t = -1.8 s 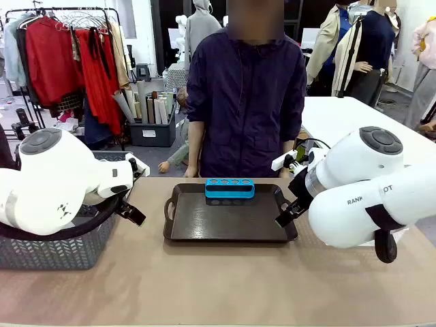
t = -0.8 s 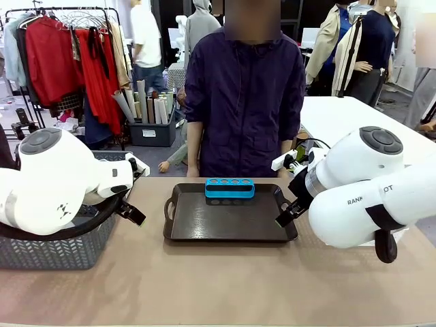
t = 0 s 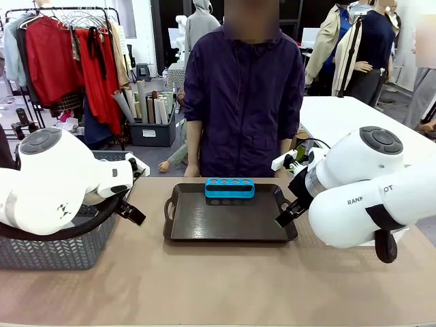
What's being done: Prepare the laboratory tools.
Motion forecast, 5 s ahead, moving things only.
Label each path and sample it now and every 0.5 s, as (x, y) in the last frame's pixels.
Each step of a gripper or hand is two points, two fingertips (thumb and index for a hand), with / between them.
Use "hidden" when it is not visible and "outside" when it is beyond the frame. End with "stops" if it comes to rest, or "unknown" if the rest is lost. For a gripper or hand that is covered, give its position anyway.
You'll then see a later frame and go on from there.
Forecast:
hand on the right: (278, 183)/(282, 191) (279, 183)/(283, 191) (278, 183)/(282, 191) (277, 183)/(281, 191) (275, 183)/(279, 191) (274, 184)/(278, 192) (274, 184)/(278, 192) (273, 185)/(277, 193) (279, 180)/(283, 187) (285, 175)/(291, 180) (318, 174)/(328, 178)
robot's left gripper: (141, 224)/(120, 210) (149, 222)/(129, 206) (154, 202)/(136, 184) (154, 205)/(137, 186) (154, 206)/(137, 186) (162, 212)/(149, 194) (145, 172)/(136, 155) (131, 146)/(121, 130) (132, 138)/(123, 123) stops
robot's right gripper: (293, 204)/(272, 220) (270, 204)/(249, 220) (285, 186)/(266, 199) (294, 178)/(275, 190) (294, 179)/(275, 191) (288, 176)/(271, 190) (295, 150)/(284, 163) (318, 124)/(309, 137) (321, 108)/(310, 120) stops

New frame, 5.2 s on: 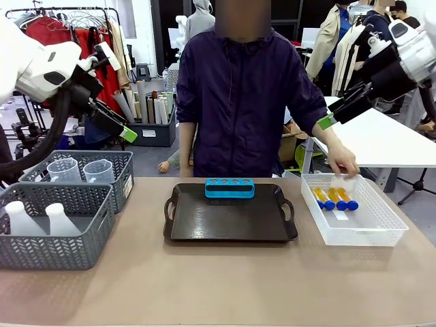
blue-capped test tube with yellow liquid: (347, 199) (347, 199) (341, 185) (292, 126) (242, 74) (234, 28) (232, 22) (236, 74) (243, 140) (246, 172) (247, 181)
hand on the left: (191, 185)/(185, 193) (190, 183)/(184, 191) (190, 183)/(184, 192) (190, 184)/(184, 192) (191, 184)/(185, 193) (190, 183)/(184, 192) (190, 184)/(184, 192) (191, 185)/(185, 193) (193, 185)/(187, 193) (195, 184)/(189, 192) (202, 183)/(196, 191)
hand on the right: (338, 176)/(350, 178) (348, 201)/(358, 206) (340, 186)/(354, 189) (289, 116)/(302, 118) (237, 61)/(245, 56) (232, 12)/(240, 9) (231, 5)/(237, 0) (233, 55)/(239, 60) (239, 125)/(244, 131) (242, 157)/(248, 163) (249, 162)/(240, 163)
robot's left gripper: (133, 138)/(123, 123) (122, 136)/(109, 120) (84, 124)/(66, 109) (62, 121)/(40, 108) (62, 120)/(40, 107) (51, 138)/(26, 130) (54, 155)/(30, 152) (60, 171)/(37, 170) (61, 173)/(38, 171) (65, 181)/(42, 179) (63, 184)/(47, 182)

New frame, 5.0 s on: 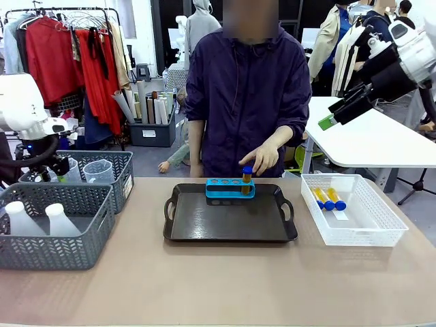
blue-capped test tube with yellow liquid: (336, 199) (336, 199) (336, 199) (336, 199) (337, 199) (339, 197) (341, 179) (309, 122) (257, 66) (241, 42) (237, 24)
clear plastic measuring cup with handle: (65, 177) (66, 176) (63, 168) (66, 145) (85, 139) (99, 135) (101, 136) (135, 133) (183, 139) (213, 152) (225, 160)
hand on the left: (202, 183)/(196, 191) (204, 185)/(198, 193) (202, 183)/(196, 191) (200, 178)/(194, 187) (198, 176)/(193, 185) (197, 176)/(192, 184) (193, 179)/(188, 188) (193, 184)/(187, 192) stops
hand on the right: (249, 162)/(240, 163) (283, 180)/(288, 188) (281, 181)/(285, 189) (282, 159)/(289, 163) (317, 185)/(328, 190) (340, 198)/(353, 203) (337, 177)/(353, 177) (304, 114)/(320, 112) (250, 55)/(262, 49) (237, 29)/(244, 21) (235, 10)/(241, 5)
robot's left gripper: (63, 184)/(47, 182) (58, 184)/(53, 184) (55, 176)/(51, 175) (55, 155)/(51, 155) (69, 141)/(66, 139) (81, 140)/(78, 138) (78, 141)/(75, 140) (114, 135)/(112, 132) (165, 139)/(164, 136) (198, 157)/(197, 154) (207, 165)/(207, 162)

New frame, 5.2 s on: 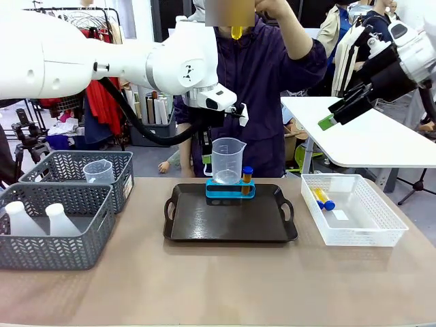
blue-capped test tube with yellow liquid: (236, 16) (235, 14) (233, 11) (233, 19) (232, 38) (232, 77) (234, 125) (236, 174) (236, 178) stops
clear plastic measuring cup with handle: (227, 161) (237, 176) (247, 192) (250, 198) (252, 201) stops
hand on the left: (193, 185)/(187, 193) (192, 185)/(186, 193) (192, 185)/(185, 193) (192, 185)/(186, 193) (192, 185)/(186, 193) (193, 184)/(186, 192) (193, 183)/(187, 191) (194, 182)/(188, 190) (199, 181)/(193, 189) stops
hand on the right: (235, 1)/(241, 0) (234, 1)/(240, 0) (233, 0)/(239, 0) (231, 2)/(233, 5) (229, 19)/(230, 24) (229, 60)/(232, 64) (231, 109)/(235, 114) (233, 158)/(238, 163) (258, 155)/(264, 159) (279, 152)/(285, 158) (294, 152)/(301, 158)
robot's left gripper: (207, 163)/(207, 160) (217, 181)/(217, 179) (230, 193)/(231, 191) (232, 201)/(232, 198) (232, 204)/(233, 195) (232, 200)/(235, 185) (230, 200)/(233, 183) (230, 201)/(233, 185) (229, 200)/(231, 184) (206, 179)/(205, 165) (165, 152)/(155, 138)

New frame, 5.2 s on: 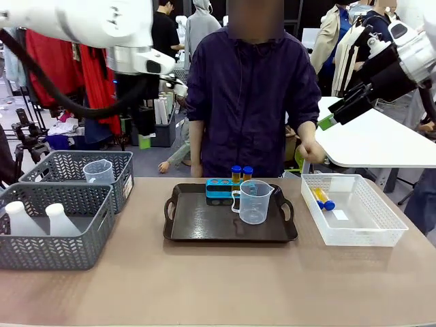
blue-capped test tube with yellow liquid: (324, 199) (315, 175) (307, 152) (285, 113) (255, 65) (231, 23) (228, 8) (226, 29) (222, 115) (222, 165) (225, 180)
hand on the left: (202, 182)/(196, 190) (198, 182)/(192, 190) (194, 182)/(188, 191) (193, 183)/(187, 192) (193, 185)/(187, 193) (193, 186)/(186, 194) (191, 187)/(185, 196) (192, 187)/(186, 195) (193, 185)/(187, 193) (195, 183)/(189, 191) (198, 182)/(192, 190)
hand on the right: (300, 151)/(307, 159) (298, 145)/(310, 148) (296, 138)/(312, 138) (280, 106)/(294, 101) (254, 56)/(263, 46) (233, 13)/(237, 2) (230, 0)/(234, 0) (227, 17)/(231, 18) (219, 102)/(223, 109) (219, 151)/(223, 159) (234, 169)/(238, 175)
robot's left gripper: (141, 147)/(127, 133) (107, 154)/(85, 141) (109, 151)/(88, 138) (86, 152)/(58, 141) (41, 169)/(3, 164) (23, 182)/outside (29, 190)/outside (30, 192)/outside (24, 201)/outside (28, 210)/outside (28, 212)/(2, 211)

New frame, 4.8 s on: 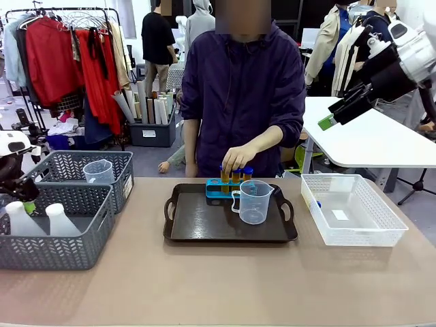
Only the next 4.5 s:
blue-capped test tube with yellow liquid: (314, 200) (314, 200) (314, 200) (314, 200) (314, 200) (311, 187) (307, 171) (303, 154) (257, 91) (230, 42)
white plastic conical flask: (25, 230) (24, 230) (23, 230) (17, 209) (19, 168) (31, 145) (44, 127) (57, 109) (87, 87) (125, 85)
hand on the left: (196, 181)/(190, 189) (200, 183)/(194, 191) (204, 185)/(198, 194) (202, 184)/(196, 193) (199, 180)/(194, 188) (197, 180)/(192, 188) (195, 180)/(189, 189) (193, 181)/(187, 189) (194, 184)/(187, 192) (194, 185)/(188, 193)
hand on the right: (222, 166)/(226, 172) (252, 173)/(256, 180) (281, 179)/(285, 187) (279, 173)/(283, 180) (301, 168)/(307, 171) (308, 165)/(318, 168) (302, 154)/(315, 156) (296, 142)/(312, 145) (252, 73)/(263, 79) (226, 23)/(236, 26)
robot's left gripper: (29, 211)/outside (25, 213)/(8, 212) (24, 214)/(10, 213) (19, 194)/(5, 193) (21, 147)/(7, 144) (45, 109)/(33, 107) (47, 105)/(36, 103) (54, 95)/(42, 92) (88, 68)/(79, 63) (130, 68)/(121, 63)

